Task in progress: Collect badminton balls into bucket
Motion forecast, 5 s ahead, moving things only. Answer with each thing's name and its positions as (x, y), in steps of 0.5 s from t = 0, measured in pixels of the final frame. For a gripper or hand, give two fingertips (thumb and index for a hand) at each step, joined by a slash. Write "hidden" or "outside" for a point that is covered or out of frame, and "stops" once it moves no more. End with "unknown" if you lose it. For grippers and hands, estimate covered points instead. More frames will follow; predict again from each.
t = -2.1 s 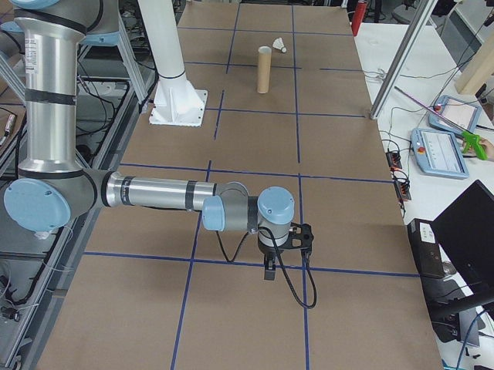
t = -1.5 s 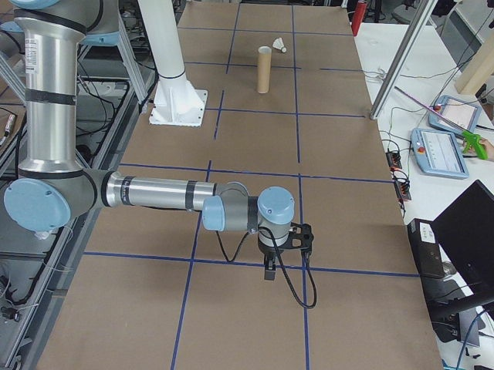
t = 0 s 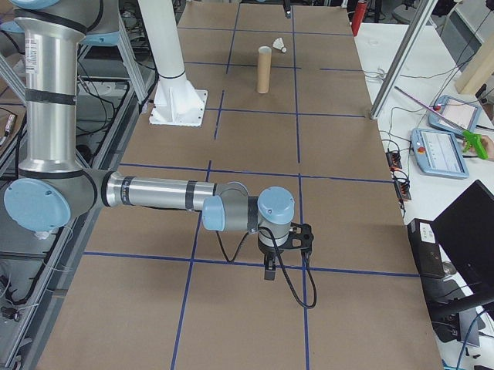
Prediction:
white shuttlecock: (279, 45) (279, 45) (279, 45) (279, 45) (279, 45) (279, 45) (279, 45) (279, 44) (278, 41) (277, 38) (277, 33)
right gripper: (289, 18)/(287, 16) (287, 21)/(284, 20) (285, 25)/(282, 24) (283, 31)/(279, 30) (282, 37)/(277, 37) (282, 39)/(277, 38) (282, 42)/(278, 39) (281, 42)/(278, 39) (280, 40)/(277, 36) (279, 37)/(276, 34) (279, 33)/(276, 30)

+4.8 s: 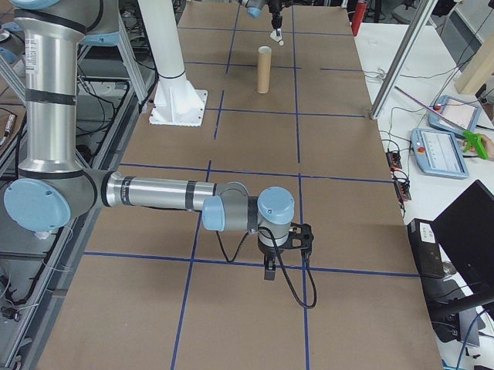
white shuttlecock: (276, 36) (278, 29) (281, 22) (283, 15) (285, 9) (277, 15) (267, 22) (264, 27) (265, 31) (265, 37) (265, 46)
right gripper: (279, 35)/(276, 32) (280, 28)/(278, 25) (282, 21)/(280, 18) (284, 14)/(282, 11) (285, 8)/(284, 5) (277, 15)/(276, 12) (267, 24)/(266, 20) (264, 30)/(263, 25) (263, 35)/(263, 30) (261, 39)/(263, 34) (259, 43)/(261, 38)

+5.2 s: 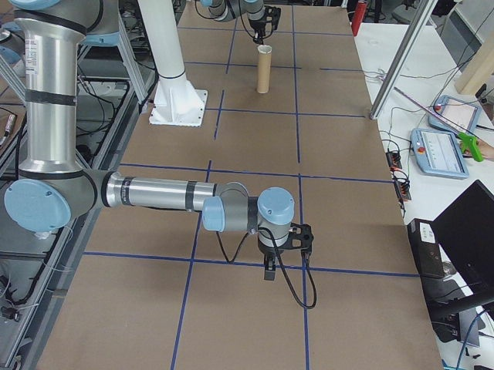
right gripper: (259, 44)/(261, 39) (269, 38)/(268, 34) (279, 31)/(275, 28) (289, 24)/(287, 20) (298, 18)/(296, 14) outside outside outside outside outside outside
human hand: (475, 140)/(462, 150) (475, 140)/(462, 150) (476, 140)/(463, 150) (480, 140)/(465, 150) (483, 140)/(468, 150) stops

